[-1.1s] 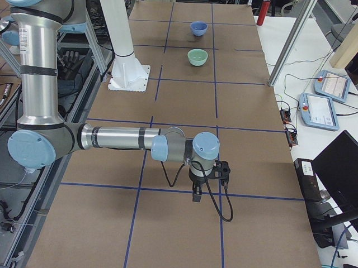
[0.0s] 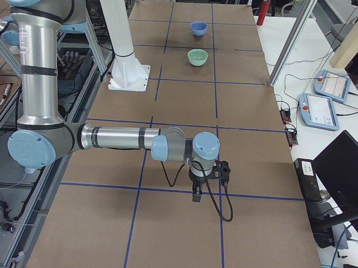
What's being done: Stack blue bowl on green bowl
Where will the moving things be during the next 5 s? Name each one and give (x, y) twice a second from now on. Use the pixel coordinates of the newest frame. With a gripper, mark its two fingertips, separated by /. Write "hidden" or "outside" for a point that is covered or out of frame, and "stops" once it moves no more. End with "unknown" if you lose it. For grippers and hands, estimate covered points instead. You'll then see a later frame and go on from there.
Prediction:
blue bowl: (199, 28) (199, 28) (199, 28) (199, 28) (200, 27) (202, 24) (201, 34) (200, 44) (199, 52) stops
right gripper: outside (202, 13)/(202, 10) (201, 18)/(201, 16) (199, 24)/(199, 22) (200, 23)/(200, 21) (201, 20)/(201, 19) (199, 29)/(198, 28) (197, 39)/(196, 38) (195, 47)/(194, 47) (196, 48)/(193, 46) (198, 37)/(194, 34)

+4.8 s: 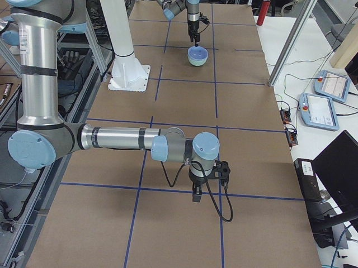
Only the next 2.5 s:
right gripper: (197, 46)/(192, 42) (200, 24)/(198, 21) (202, 11)/(201, 8) outside outside outside

